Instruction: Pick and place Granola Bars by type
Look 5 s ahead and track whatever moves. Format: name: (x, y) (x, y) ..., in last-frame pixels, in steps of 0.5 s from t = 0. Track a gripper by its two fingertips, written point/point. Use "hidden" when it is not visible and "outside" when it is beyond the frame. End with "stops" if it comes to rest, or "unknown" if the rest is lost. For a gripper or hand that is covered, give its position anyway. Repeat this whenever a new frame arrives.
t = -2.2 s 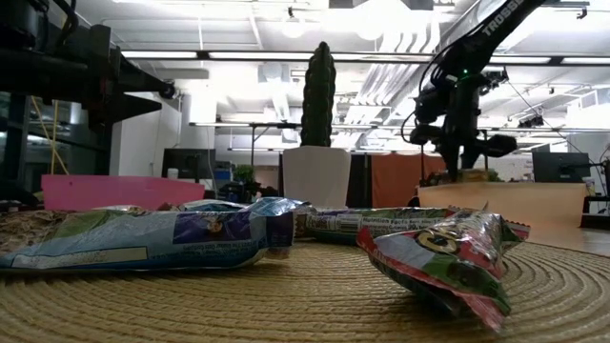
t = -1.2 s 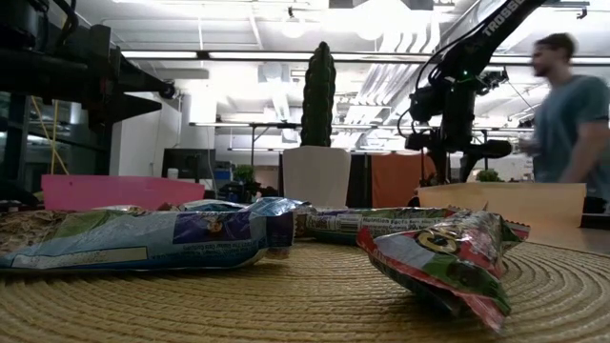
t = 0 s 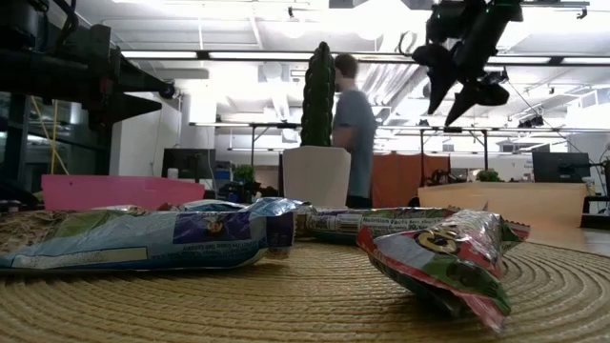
robot's right gripper: (430, 115)/(445, 124) (422, 86)/(433, 101) (388, 2)/(390, 31) outside outside outside (556, 10)/(455, 35) (527, 151)/(434, 143) (548, 227)/(439, 209) (535, 263)/(440, 240) (494, 256)/(445, 246)

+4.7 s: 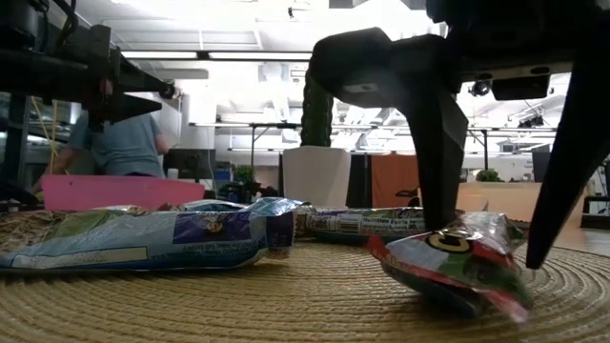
red and green granola bar: (457, 261) (448, 252) (400, 180) (335, 80) hidden hidden hidden hidden hidden hidden hidden
robot's right gripper: (529, 261)/(449, 243) (480, 253)/(443, 246) (456, 215)/(430, 212) outside/(308, 18) outside outside outside outside outside outside outside

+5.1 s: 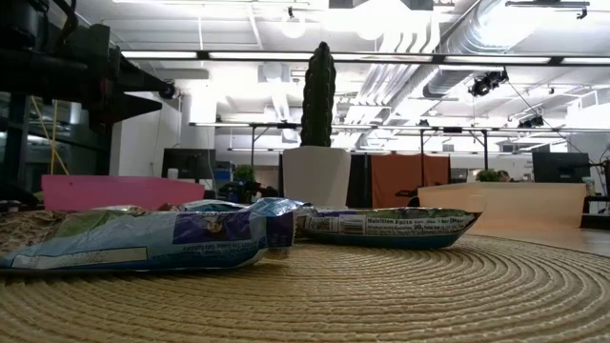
robot's right gripper: outside outside outside outside outside outside outside/(393, 2) (362, 102)/(371, 116) (350, 160)/(360, 170) (332, 183)/(345, 189) (332, 205)/(345, 207)

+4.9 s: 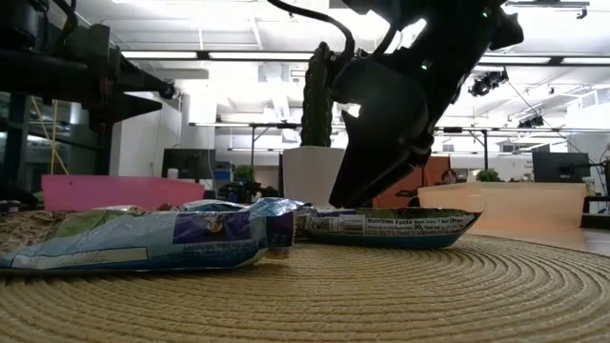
orange and blue granola bar: hidden hidden hidden hidden (337, 198) (315, 68) hidden hidden (378, 90) (452, 139) (470, 146)
robot's right gripper: (332, 205)/(345, 207) (331, 215)/(343, 216) (327, 232)/(339, 231) (333, 233)/(338, 232) (334, 205)/(337, 206) (309, 67)/(312, 73) outside outside (372, 105)/(375, 108) (462, 144)/(466, 143) (476, 150)/(480, 148)

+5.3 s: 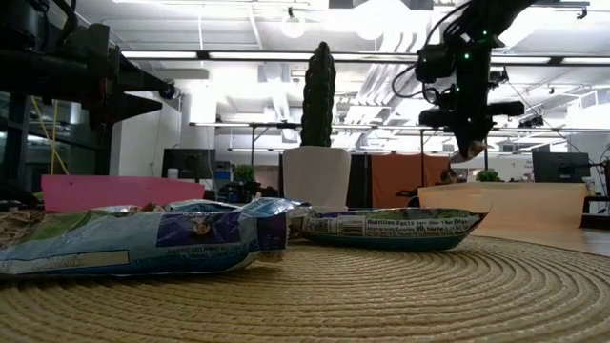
orange and blue granola bar: (469, 152) (471, 166) (474, 178) hidden hidden hidden hidden hidden hidden hidden hidden
robot's right gripper: (466, 157)/(471, 156) (473, 168)/(478, 168) (473, 180)/(481, 180) (465, 173)/(479, 174) (442, 133)/(455, 138) (438, 91)/(449, 101) (441, 42)/(445, 60) outside/(444, 13) outside outside/(430, 4) (346, 40)/(333, 51)

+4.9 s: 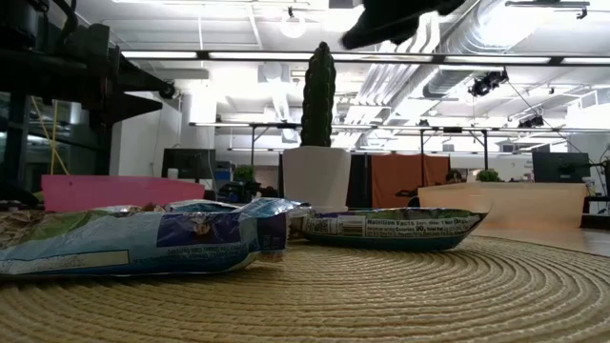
silver and red granola bar: hidden hidden hidden hidden hidden hidden hidden (259, 222) (254, 220) (254, 192) (256, 156)
blue and purple granola bar: (133, 242) (133, 242) (133, 242) (133, 242) (133, 242) (133, 242) (133, 242) (123, 241) (112, 238) stops
green and teal granola bar: (388, 229) (388, 229) (388, 229) (388, 229) (388, 229) (388, 229) (388, 229) (379, 231) (369, 231) (364, 229) (361, 229)
round woven placemat: (301, 291) (301, 291) (301, 291) (301, 291) (301, 291) (301, 291) (301, 291) (295, 290) (287, 289) stops
robot's right gripper: (358, 27)/(346, 41) (338, 132)/(318, 124) (319, 192)/(301, 173) (321, 208)/(300, 188) (301, 207)/(283, 187) (296, 206)/(276, 186) (293, 222)/(272, 203) (284, 231)/(266, 211) (279, 224)/(271, 213) (277, 197)/(275, 192) (281, 159)/(280, 157)

